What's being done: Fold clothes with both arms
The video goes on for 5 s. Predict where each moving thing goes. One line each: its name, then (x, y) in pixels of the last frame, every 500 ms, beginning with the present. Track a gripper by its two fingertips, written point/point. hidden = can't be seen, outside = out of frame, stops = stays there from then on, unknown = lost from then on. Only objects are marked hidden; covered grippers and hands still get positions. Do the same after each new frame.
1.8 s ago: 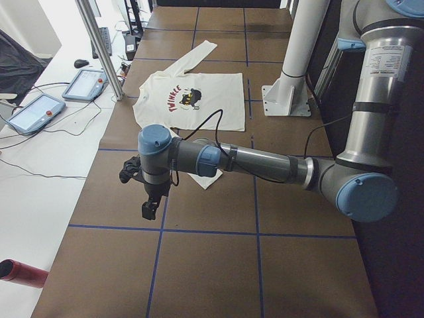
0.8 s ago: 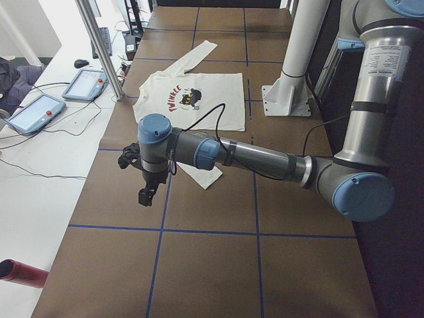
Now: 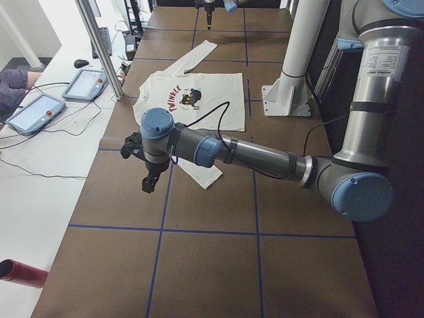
robot's left gripper: (152, 190)/(164, 170) (152, 189)/(164, 169) (152, 192)/(164, 172) (152, 191)/(164, 172) (152, 192)/(164, 172) (151, 193)/(164, 173) (151, 192)/(163, 172) (150, 192)/(163, 172) (151, 194)/(163, 174) (151, 197)/(162, 177) (149, 204)/(161, 184)
robot's right gripper: (209, 29)/(209, 24) (210, 39)/(209, 33) (212, 45)/(211, 39) (213, 47)/(212, 41) (212, 47)/(212, 43) (211, 46)/(211, 45) (205, 44)/(205, 44) (188, 46)/(188, 46) (172, 51)/(172, 51) (187, 71)/(187, 71) (193, 83)/(193, 83)

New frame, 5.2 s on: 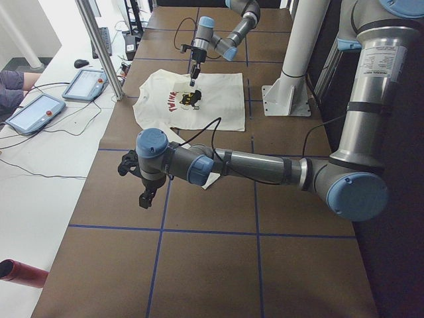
robot's left gripper: (149, 205)/(161, 184) (146, 204)/(158, 183) (145, 195)/(157, 176) (157, 183)/(162, 165) (192, 176)/(190, 159) (207, 182)/(202, 167) (212, 190)/(206, 176) (213, 188)/(208, 177) (212, 181)/(210, 178) (210, 163)/(210, 163) (184, 128)/(184, 128)
robot's right gripper: (192, 87)/(191, 86) (201, 103)/(200, 102) (199, 103)/(197, 99) (185, 82)/(187, 75) (176, 59)/(178, 52) (176, 50)/(177, 43) (178, 49)/(178, 43) (178, 49)/(178, 43) (178, 49)/(178, 43) (178, 48)/(179, 42) (185, 39)/(185, 33)

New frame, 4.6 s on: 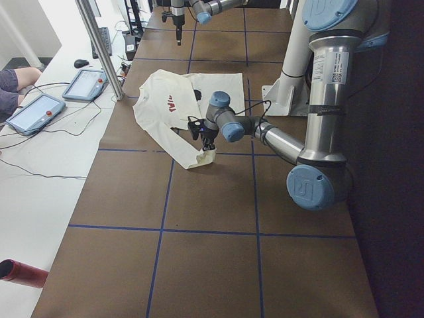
cream long-sleeved shirt: (187, 108) (187, 105) (187, 102) stops
robot's left gripper: (206, 154)/(206, 154) (176, 116)/(176, 116) (164, 69)/(164, 69) (180, 62)/(180, 62) (192, 65)/(191, 61) (191, 71)/(191, 59) (183, 89)/(185, 77) (185, 106)/(191, 95) (187, 115)/(193, 104) stops
robot's right gripper: (179, 47)/(180, 41) (187, 36)/(188, 30) (191, 29)/(192, 23) (191, 28)/(192, 23) (191, 29)/(192, 23) (191, 29)/(192, 24) (198, 37)/(200, 32) (214, 55)/(216, 48) (233, 71)/(235, 65) (239, 75)/(241, 68) (240, 76)/(241, 70)

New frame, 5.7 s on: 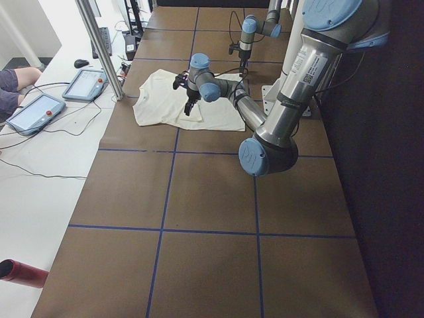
cream long-sleeved shirt: (188, 101) (188, 101) (188, 101) (188, 101) (188, 101) (188, 101) (189, 100) (189, 100) (193, 99) (199, 97) (203, 96)
robot's left gripper: (187, 115)/(194, 104) (187, 115)/(194, 104) (187, 115)/(194, 103) (193, 116)/(198, 104) (225, 122)/(225, 109) (241, 129)/(238, 118) (242, 132)/(240, 123) (243, 132)/(241, 126) (243, 128)/(243, 128) (246, 121)/(246, 120) (257, 110)/(257, 110)
robot's right gripper: (240, 77)/(242, 72) (240, 77)/(241, 73) (240, 76)/(241, 75) (239, 73)/(239, 72) (239, 71)/(239, 71) (239, 71)/(239, 71) (239, 72)/(239, 71) (239, 71)/(239, 71) (238, 71)/(238, 71) (239, 64)/(239, 64) (254, 59)/(254, 58)

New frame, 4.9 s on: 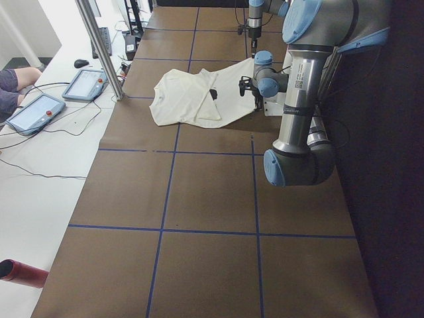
cream long-sleeved shirt: (203, 96) (202, 96) (201, 96) (194, 97) (188, 98) stops
robot's left gripper: (255, 112)/(255, 112) (266, 103)/(266, 103) (242, 100)/(242, 99) (197, 101)/(197, 101) (173, 112)/(173, 112) (169, 118)/(169, 118) (168, 116)/(169, 115) (168, 120)/(170, 112) (168, 116)/(171, 104) (170, 112)/(173, 100) (170, 112)/(173, 99)
robot's right gripper: (251, 59)/(251, 59) (259, 57)/(259, 57) (232, 54)/(232, 54) (192, 52)/(193, 52) (175, 59)/(175, 59) (175, 61)/(175, 61) (175, 63)/(175, 63) (174, 63)/(178, 60) (186, 61)/(191, 56) (204, 70)/(207, 64) (208, 74)/(210, 69)

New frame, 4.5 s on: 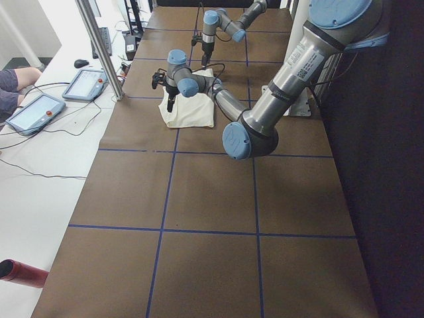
cream long-sleeved shirt: (187, 99) (187, 99) (188, 99) (198, 93) (208, 87) (216, 85) (221, 84) (222, 84) (222, 84) (221, 85) (216, 90)
robot's left gripper: (170, 112)/(173, 100) (170, 112)/(173, 99) (170, 112)/(173, 100) (170, 112)/(173, 100) (170, 111)/(174, 99) (180, 111)/(182, 98) (209, 113)/(207, 102) (221, 115)/(218, 107) (220, 109)/(220, 109) (218, 108)/(218, 108) (197, 113)/(197, 113)
robot's right gripper: (204, 71)/(208, 64) (208, 74)/(210, 69) (210, 72)/(210, 71) (224, 65)/(224, 65) (252, 64)/(252, 64) (257, 67)/(257, 63) (236, 60)/(238, 56) (233, 58)/(235, 55) stops

